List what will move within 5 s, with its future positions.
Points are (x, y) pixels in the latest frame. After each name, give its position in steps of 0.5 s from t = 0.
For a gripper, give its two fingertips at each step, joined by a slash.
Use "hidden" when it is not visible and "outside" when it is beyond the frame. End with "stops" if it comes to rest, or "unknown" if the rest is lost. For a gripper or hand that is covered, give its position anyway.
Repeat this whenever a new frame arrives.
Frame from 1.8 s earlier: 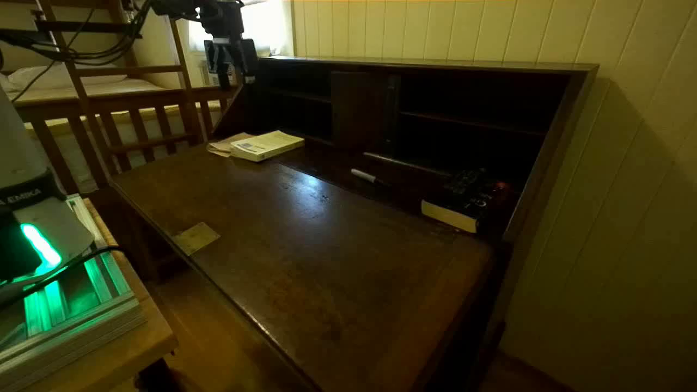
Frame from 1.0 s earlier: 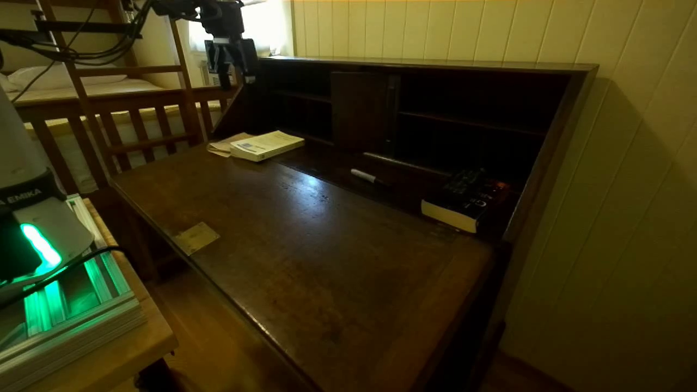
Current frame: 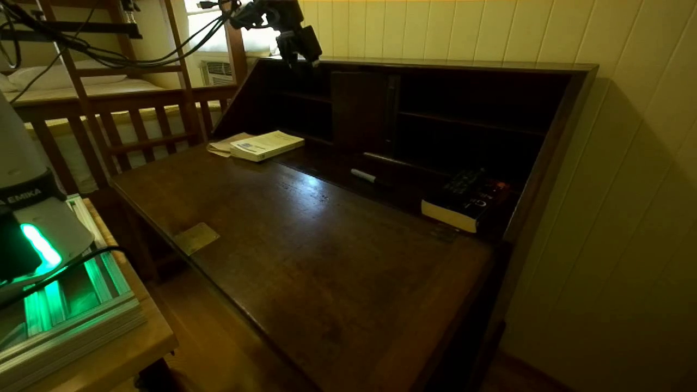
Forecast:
small dark wooden cabinet door: (360, 112) (360, 112) (360, 112) (360, 112) (360, 112) (360, 112) (360, 112) (360, 114) (362, 117) (367, 119) (372, 121)
gripper: (320, 77)/(302, 78) (339, 74)/(322, 75) (341, 74)/(326, 74) (345, 70)/(332, 66) (344, 73)/(333, 67) (350, 80)/(339, 74) (352, 86)/(340, 80) (361, 82)/(349, 81) (360, 75)/(349, 78) (363, 77)/(352, 82) (369, 81)/(359, 85)

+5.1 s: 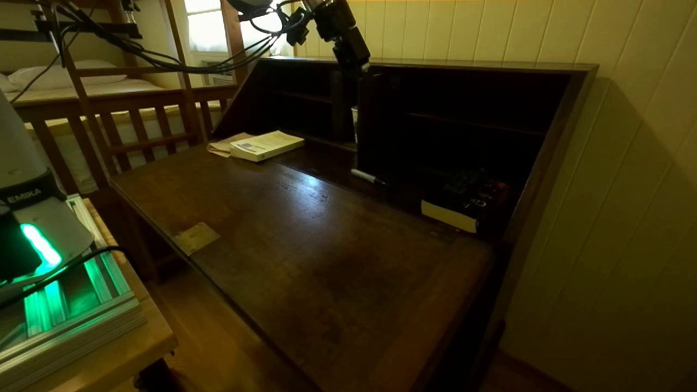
small dark wooden cabinet door: (374, 122) (380, 122) (387, 123) stops
gripper: (371, 82)/(361, 86) (380, 87)/(371, 89) (387, 92)/(379, 92) (390, 95)/(385, 94) (381, 99)/(377, 97) (368, 102)/(364, 101) (364, 120)/(358, 116) (368, 143)/(360, 135) (370, 161)/(362, 151) (382, 173)/(373, 162) (388, 179)/(381, 168)

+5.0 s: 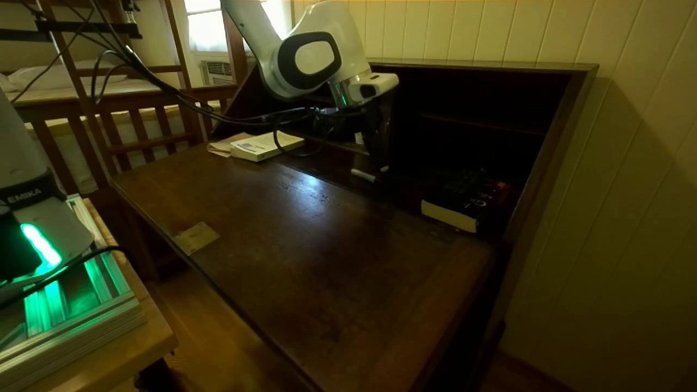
white marker with black cap: (370, 177) (370, 178) (358, 181) (356, 177) (349, 155) (341, 134) (336, 142) (326, 147) stops
gripper: (388, 179)/(381, 168) (388, 182)/(384, 174) (384, 180)/(383, 178) (380, 175)/(379, 173) (369, 153)/(367, 152) (358, 124)/(355, 124) (342, 116)/(338, 117) (328, 116)/(324, 117) (326, 119)/(311, 122) (328, 119)/(309, 122) (330, 126)/(306, 129)

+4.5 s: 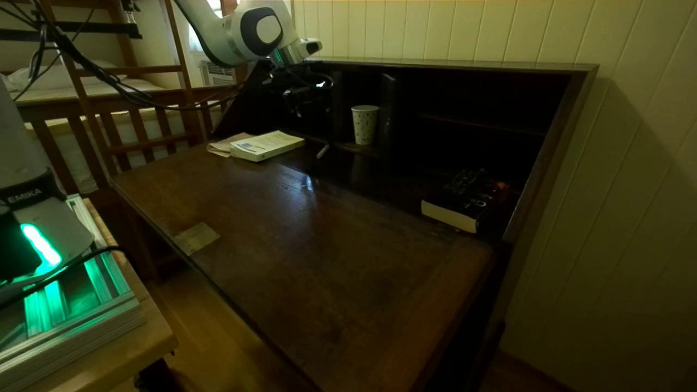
white marker with black cap: (326, 147) (326, 147) (326, 147) (326, 147) (326, 148) (326, 147) (331, 141) (335, 135) (339, 127) (343, 118) (347, 108)
gripper: (329, 119)/(309, 122) (330, 127)/(306, 130) (333, 142)/(309, 143) (333, 150)/(313, 150) (328, 153)/(319, 153) (328, 156)/(323, 156) (329, 155)/(324, 155) (340, 141)/(334, 143) (340, 133)/(335, 136) (347, 121)/(341, 125) (352, 111)/(346, 115)

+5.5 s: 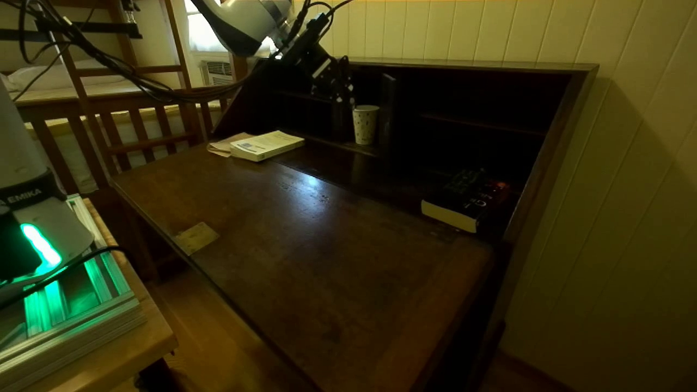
white marker with black cap: (352, 96) (354, 92) (357, 93) (360, 95) (361, 96) (362, 97) (363, 98) (363, 100) (365, 105) (364, 110) (363, 116)
gripper: (356, 100)/(351, 105) (357, 93)/(353, 98) (361, 89)/(358, 95) (364, 91)/(361, 97) (367, 90)/(364, 96) (366, 93)/(364, 99) (366, 95)/(364, 101) (367, 96)/(365, 102) (368, 99)/(366, 104) stops

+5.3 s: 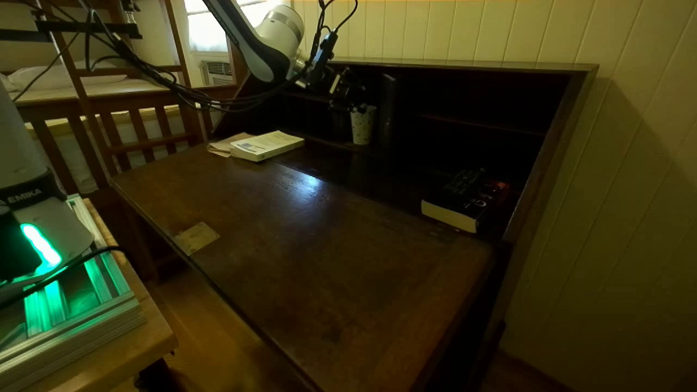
gripper: (370, 97)/(365, 111) (369, 98)/(364, 111) (367, 102)/(367, 102) (362, 106)/(362, 106) (352, 112)/(352, 112) (341, 109)/(341, 109) (343, 101)/(340, 104) (346, 92)/(332, 97) (351, 91)/(331, 93) (354, 103)/(331, 103) (356, 108)/(333, 108)

